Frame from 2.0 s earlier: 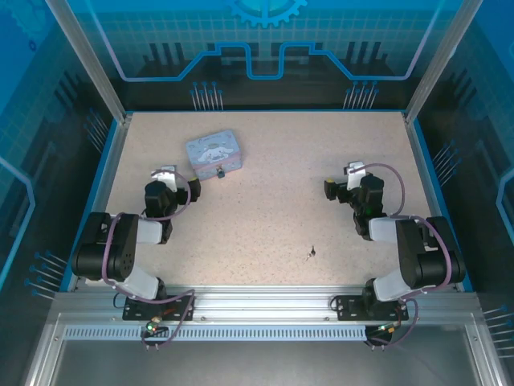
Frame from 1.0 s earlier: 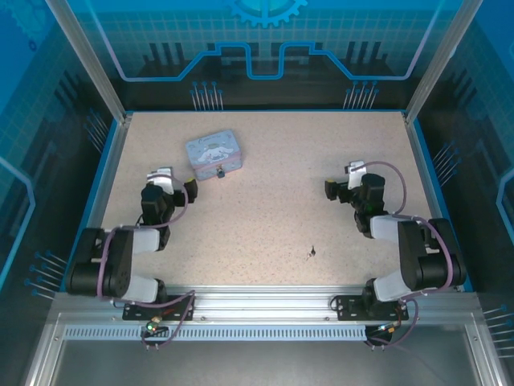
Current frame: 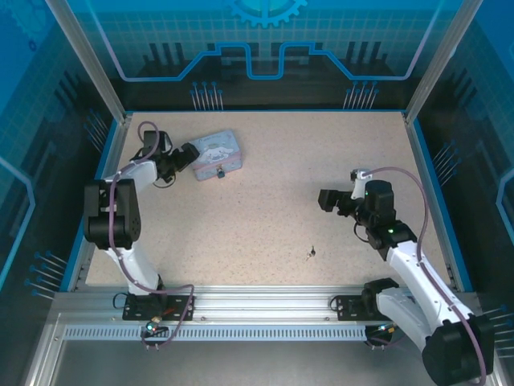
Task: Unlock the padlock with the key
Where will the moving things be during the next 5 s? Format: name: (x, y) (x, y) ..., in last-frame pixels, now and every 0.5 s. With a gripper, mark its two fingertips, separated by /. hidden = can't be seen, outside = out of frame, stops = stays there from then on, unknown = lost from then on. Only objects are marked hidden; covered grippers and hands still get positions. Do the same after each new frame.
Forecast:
blue and pink tin box: (214, 154) (218, 155) (235, 159) (251, 169) (264, 178) stops
small blue padlock: (220, 173) (224, 173) (239, 178) (255, 188) (268, 198) stops
small keys on a ring: (311, 253) (311, 253) (311, 253) (311, 253) (311, 253) (311, 253) (311, 253) (306, 238) (299, 219) (293, 203) (299, 231)
robot's left gripper: (177, 171)/(195, 156) (189, 161)/(202, 151) (210, 163)/(223, 155) (237, 182)/(251, 175) (224, 179)/(246, 169) (214, 172)/(238, 163) (214, 171)/(238, 163) (213, 172)/(236, 163) (223, 164)/(244, 159) (239, 164)/(253, 159) (237, 169)/(252, 164)
robot's right gripper: (323, 191)/(348, 192) (326, 195)/(352, 197) (328, 195)/(354, 198) (325, 200)/(351, 204) (316, 222)/(334, 225) (311, 248)/(324, 252) (312, 252)/(320, 255) (308, 249)/(309, 250) (299, 221)/(300, 222) (297, 195)/(297, 195) (299, 231)/(299, 231)

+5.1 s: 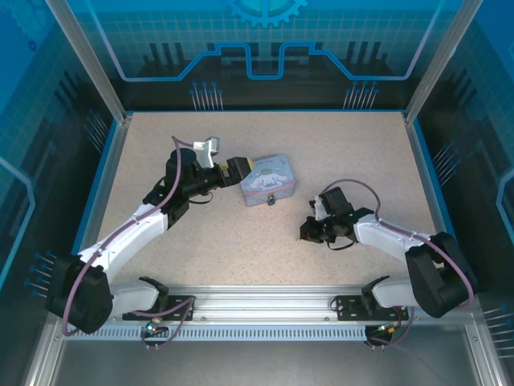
small keys on a ring: (300, 239) (303, 242) (305, 245) (305, 245) (306, 246) (306, 248) (304, 242) (300, 215) (296, 202) (292, 190) (291, 187)
robot's left gripper: (236, 169)/(252, 164) (236, 169)/(252, 165) (234, 170)/(252, 166) (233, 170)/(251, 167) (233, 171)/(251, 167) (233, 171)/(251, 167) (233, 170)/(251, 167) (245, 174)/(260, 175) (275, 185)/(283, 194) (288, 187)/(290, 194) (290, 190)/(291, 195)
robot's right gripper: (301, 235)/(301, 235) (308, 244)/(309, 244) (305, 241)/(311, 241) (298, 239)/(305, 238) (299, 242)/(304, 241) (303, 244)/(305, 244) (303, 237)/(304, 237) (301, 209)/(301, 209) (295, 188)/(295, 188) (294, 180)/(294, 180) (292, 178)/(292, 177)

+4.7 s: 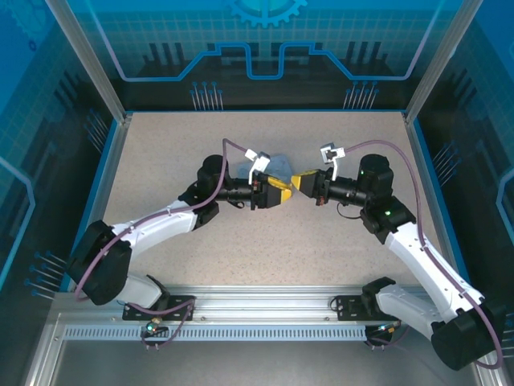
small keys on a ring: (292, 187) (290, 187) (289, 191) (289, 194) (289, 193) (289, 193) (288, 194) (286, 198) (284, 200) (281, 198) (279, 197)
robot's left gripper: (289, 189)/(291, 194) (290, 190)/(291, 194) (291, 192)/(291, 192) (291, 191)/(291, 191) (291, 191)/(291, 191) (291, 191)/(291, 191) (291, 190)/(291, 191) (269, 174)/(270, 178) (279, 179)/(279, 183) (282, 183)/(283, 185) (282, 184)/(283, 184)
robot's right gripper: (293, 178)/(294, 178) (291, 178)/(291, 178) (291, 181)/(294, 178) (292, 189)/(295, 187) (291, 182)/(293, 180) (291, 183)/(292, 183) (290, 183)/(290, 183) (288, 193)/(288, 192) (281, 195)/(281, 195) stops

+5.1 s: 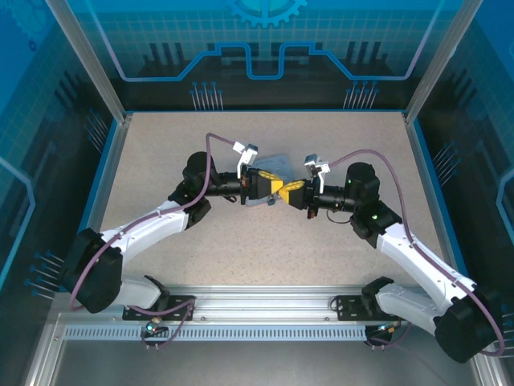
small keys on a ring: (279, 197) (278, 199) (279, 190) (283, 174) (287, 169) stops
robot's left gripper: (282, 184)/(283, 184) (282, 184)/(283, 185) (283, 183)/(283, 183) (284, 164)/(284, 164) (287, 162)/(287, 162) stops
robot's right gripper: (281, 191)/(281, 191) (281, 190)/(281, 190) (283, 191)/(285, 187) (294, 185)/(298, 174) (290, 173)/(292, 163) (288, 172)/(289, 167) (289, 173)/(289, 171) stops

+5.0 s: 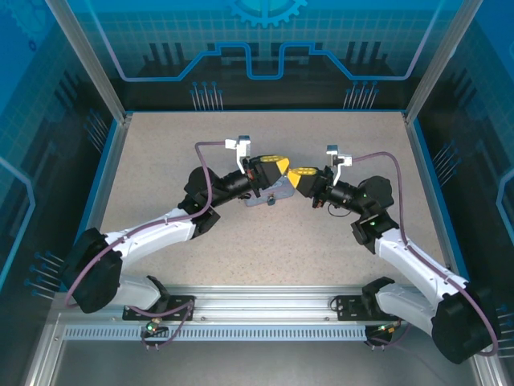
small keys on a ring: (288, 170) (292, 187) (286, 183) (279, 178) (278, 176) stops
robot's left gripper: (287, 160)/(288, 160) (262, 154)/(268, 160) (258, 198)/(270, 197) (260, 210)/(271, 203) (261, 202)/(273, 194) (264, 203)/(279, 195) (266, 201)/(283, 197) (260, 199)/(280, 195) (263, 197)/(281, 196) (268, 197)/(280, 197) (269, 197)/(280, 195)
robot's right gripper: (290, 174)/(290, 173) (295, 183)/(295, 183) (294, 197)/(295, 197) (282, 179)/(282, 179) (281, 176)/(282, 176) (283, 175)/(283, 175) (282, 173)/(282, 174) (281, 173)/(281, 173) stops

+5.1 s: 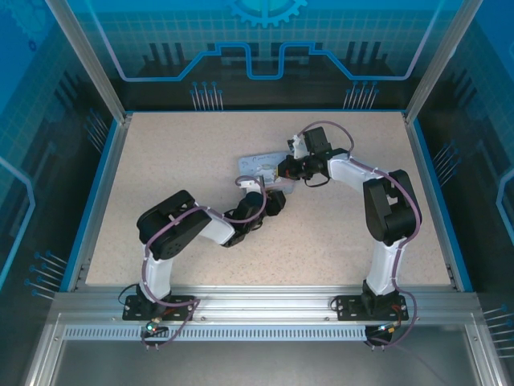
blue and pink tin box: (267, 175) (267, 174) (267, 174) (268, 172) (271, 171) (275, 173) stops
small keys on a ring: (275, 175) (275, 175) (274, 175) (285, 170) (291, 182) (290, 204) (289, 205) (289, 201) (290, 199) stops
robot's left gripper: (270, 196)/(281, 194) (270, 198)/(282, 194) (273, 196)/(281, 194) (276, 196)/(277, 195) (273, 185)/(274, 185) (279, 188)/(280, 187) stops
robot's right gripper: (277, 174)/(278, 174) (277, 174)/(278, 174) (277, 174)/(277, 174) (277, 174)/(277, 174) (300, 182)/(300, 182) (293, 209)/(293, 209) (291, 204)/(291, 204) (293, 202)/(293, 202) (293, 200)/(293, 200) stops

